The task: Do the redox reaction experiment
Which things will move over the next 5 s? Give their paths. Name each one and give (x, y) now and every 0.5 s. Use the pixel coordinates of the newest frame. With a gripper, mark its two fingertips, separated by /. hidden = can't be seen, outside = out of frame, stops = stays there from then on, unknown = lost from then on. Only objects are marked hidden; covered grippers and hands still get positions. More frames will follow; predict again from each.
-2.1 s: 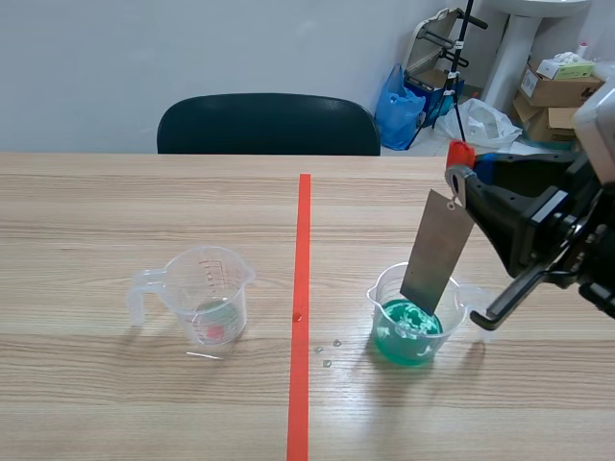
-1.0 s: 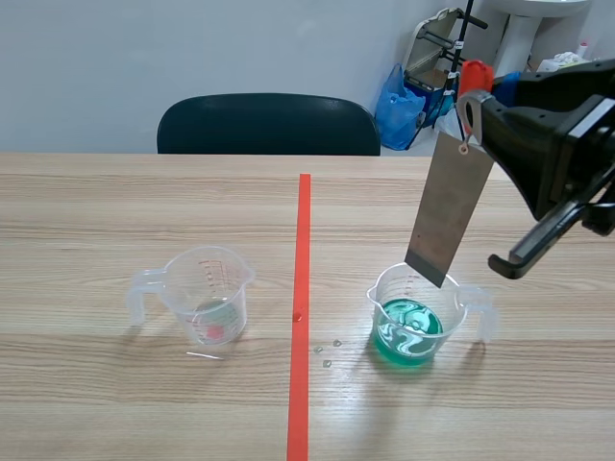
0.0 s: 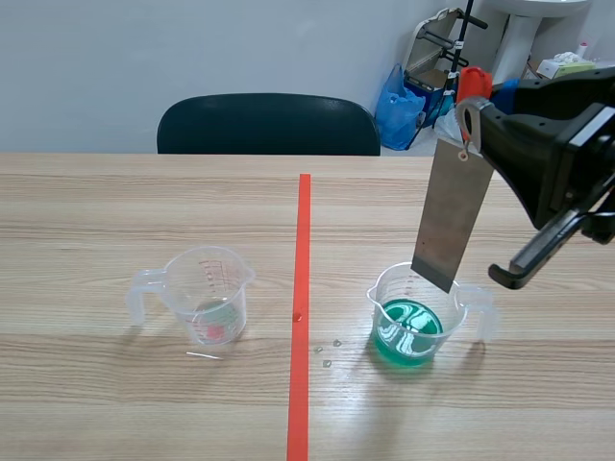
robot's left gripper: outside outside outside outside outside outside outside outside (12, 327)/(12, 327) (239, 255)/(239, 255) (361, 249)/(361, 249)

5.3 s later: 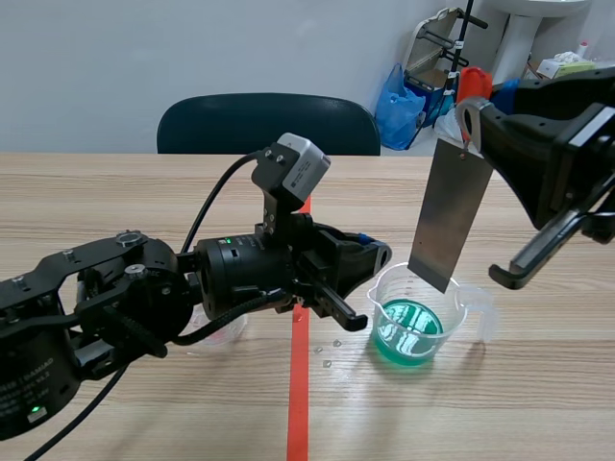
robot's left gripper: (376, 242)/(376, 242) (378, 242)/(378, 242) (365, 240)/(365, 240) (115, 258)/(115, 258) outside outside outside stops

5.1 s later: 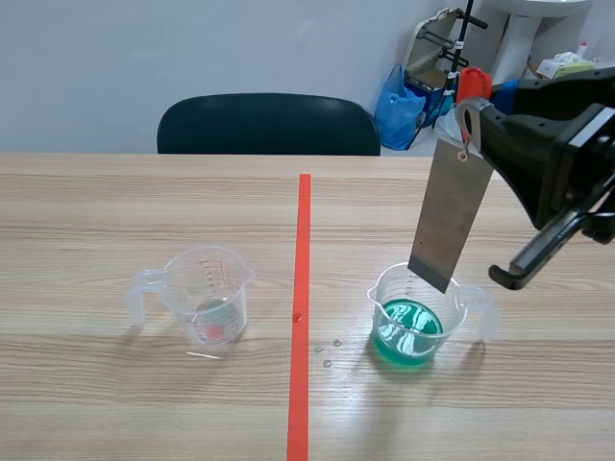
metal plate with red clip: (452, 195) (452, 195) (452, 195) (442, 192) (377, 150) (304, 148) (231, 146) (203, 162) (175, 178) (161, 185) (160, 185)
robot's right gripper: (475, 101)/(477, 100) (475, 101)/(477, 100) (475, 101)/(477, 99) (466, 89)/(468, 87) (381, 49)/(383, 47) (286, 18)/(288, 16) (211, 46)/(213, 45) (135, 77)/(137, 75) (122, 89)/(124, 87) stops

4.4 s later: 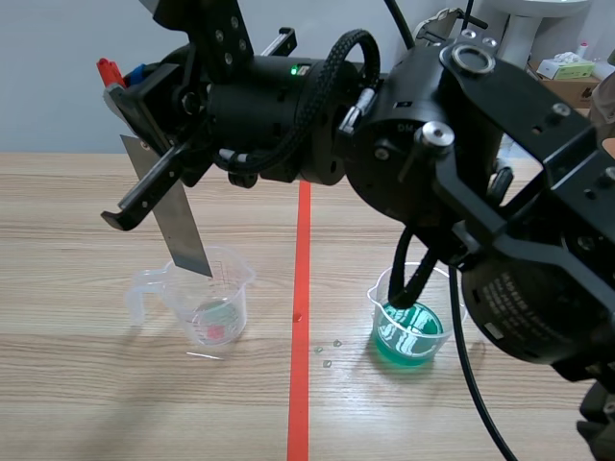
metal plate with red clip: (161, 184) (160, 185) (160, 185) (160, 185) (160, 185) (160, 185) (160, 185) (160, 185) (168, 195) (188, 219) (196, 238)
robot's right gripper: (122, 89)/(124, 87) (123, 89)/(125, 87) (123, 89)/(125, 87) (123, 89)/(125, 87) (123, 89)/(125, 87) (123, 89)/(125, 87) (123, 89)/(125, 87) (123, 89)/(125, 87) (123, 89)/(125, 87) (161, 135)/(163, 134) (187, 178)/(189, 177)

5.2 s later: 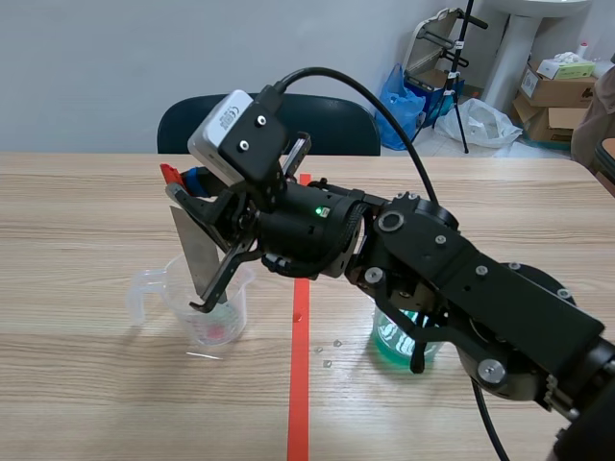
metal plate with red clip: (197, 245) (204, 254) (194, 265) (176, 287) (169, 296) stops
robot's right gripper: (179, 180)/(180, 179) (186, 190)/(187, 189) (179, 216)/(195, 187) (161, 286)/(192, 189) (155, 283)/(188, 185) stops

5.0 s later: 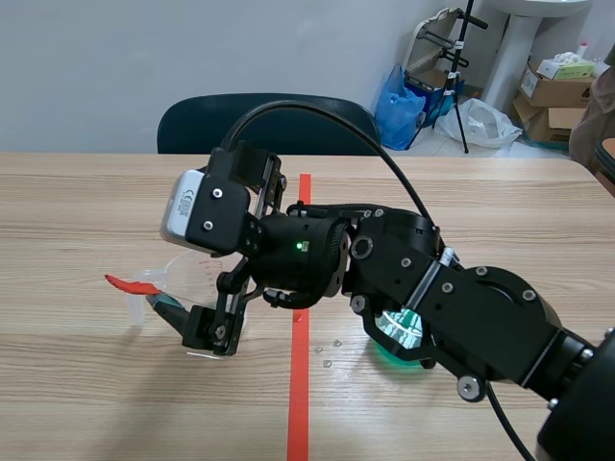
robot's left gripper: outside outside outside outside outside outside outside/(43, 338) outside/(84, 359) outside/(80, 369) outside/(80, 369) outside/(106, 393)
robot's right gripper: (155, 283)/(188, 185) (155, 283)/(188, 185) (140, 332)/(180, 229) (152, 323)/(215, 208) (306, 223)/(388, 134) (399, 216)/(501, 129) (429, 191)/(528, 127) (426, 205)/(522, 139) (422, 229)/(516, 163) stops

